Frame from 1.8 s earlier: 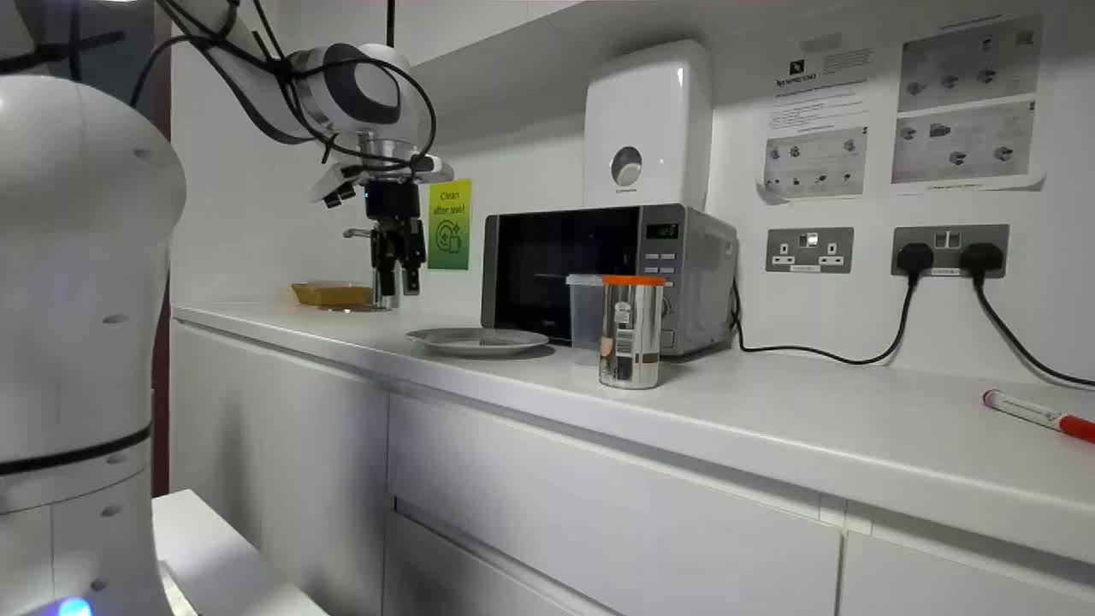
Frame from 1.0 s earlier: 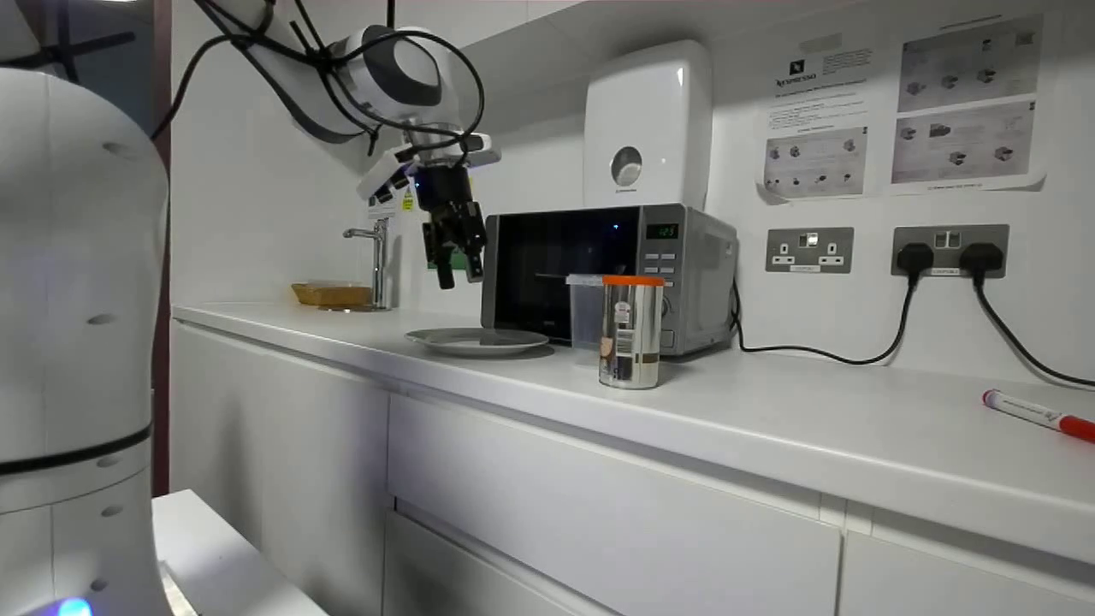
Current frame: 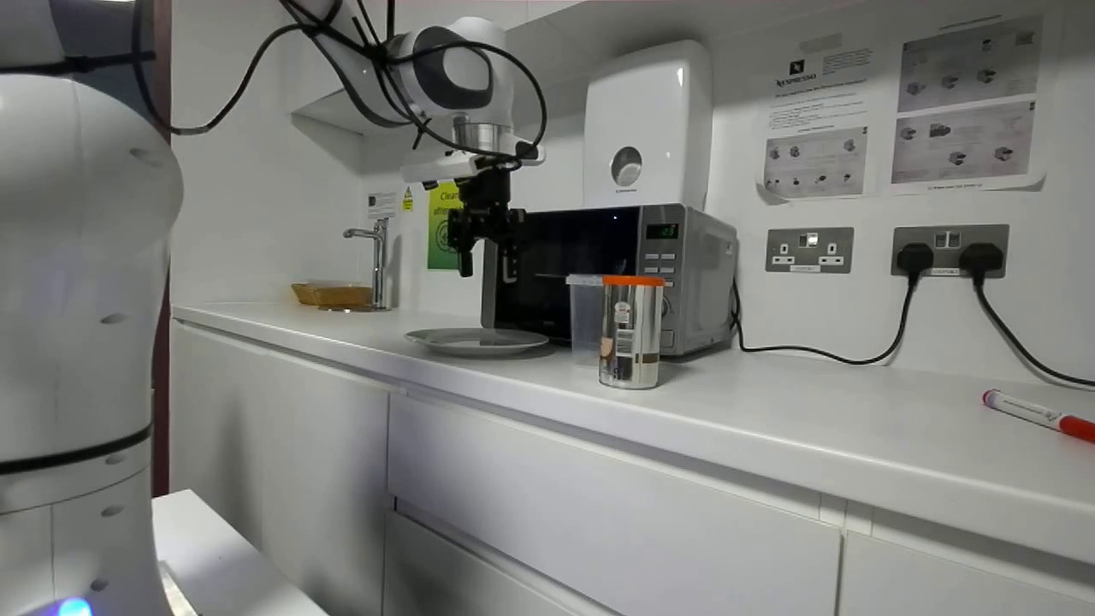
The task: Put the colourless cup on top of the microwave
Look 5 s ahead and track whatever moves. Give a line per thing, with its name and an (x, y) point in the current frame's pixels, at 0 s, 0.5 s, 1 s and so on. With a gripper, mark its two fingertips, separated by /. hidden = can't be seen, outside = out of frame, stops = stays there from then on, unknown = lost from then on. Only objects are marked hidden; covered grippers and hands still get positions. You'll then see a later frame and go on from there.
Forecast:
colourless plastic cup: (599, 318) (599, 318) (599, 318) (599, 318) (599, 318) (599, 318) (599, 318) (599, 318) (595, 317) (596, 315) (612, 287)
gripper: (510, 282)/(469, 278) (539, 274)/(493, 274) (559, 264)/(508, 265) (567, 273)/(514, 275) (571, 274)/(516, 276) (576, 270)/(522, 272) (585, 273)/(531, 275) (583, 291)/(529, 291) (570, 301)/(542, 300) (563, 296)/(559, 296) (585, 264)/(581, 264)

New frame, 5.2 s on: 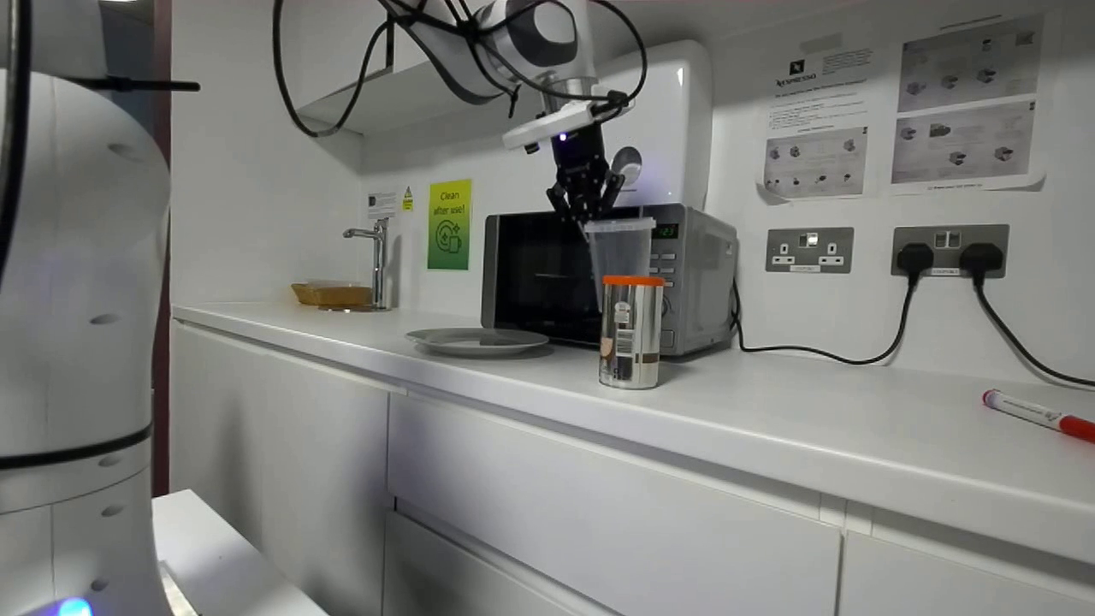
colourless plastic cup: (621, 267) (598, 222) (592, 192) (601, 182) (607, 172) (609, 157) (610, 146) (610, 153) (611, 160) (616, 164) (624, 165)
gripper: (596, 246)/(592, 246) (578, 207)/(575, 208) (576, 181)/(573, 182) (584, 173)/(581, 174) (591, 168)/(588, 169) (593, 154)/(590, 156) (597, 137)/(595, 139) (593, 153)/(590, 155) (593, 153)/(590, 155) (603, 153)/(600, 154) (607, 155)/(605, 156)

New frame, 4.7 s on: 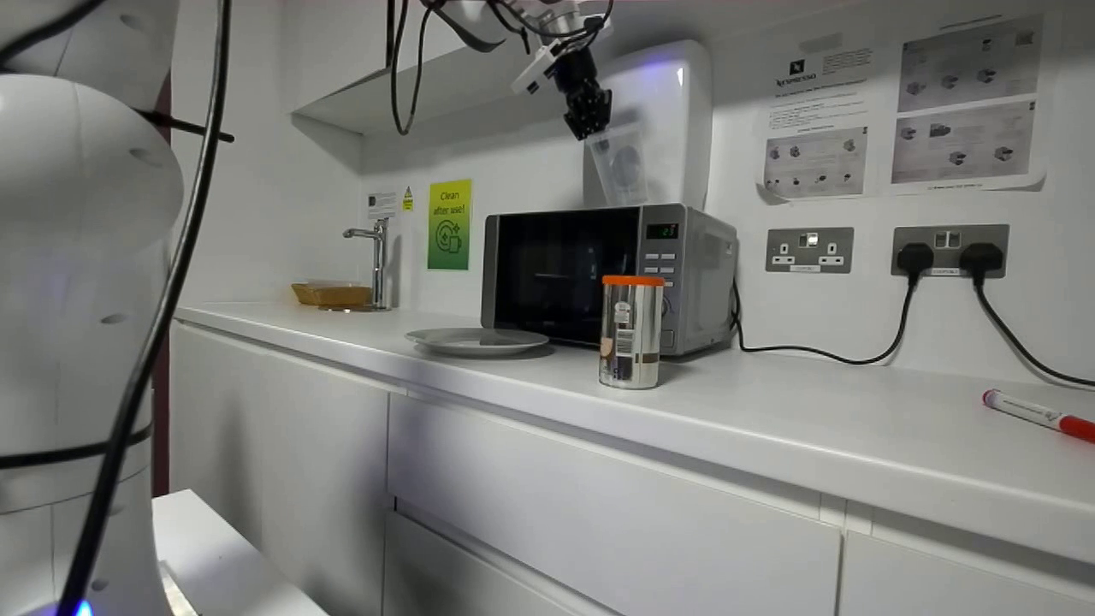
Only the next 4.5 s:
gripper: (606, 154)/(603, 155) (611, 155)/(603, 158) (620, 151)/(597, 160) (623, 147)/(596, 159) (617, 147)/(590, 158) (610, 148)/(582, 158) (621, 138)/(593, 146) (630, 126)/(602, 136) (629, 105)/(600, 118) (613, 93)/(585, 110)

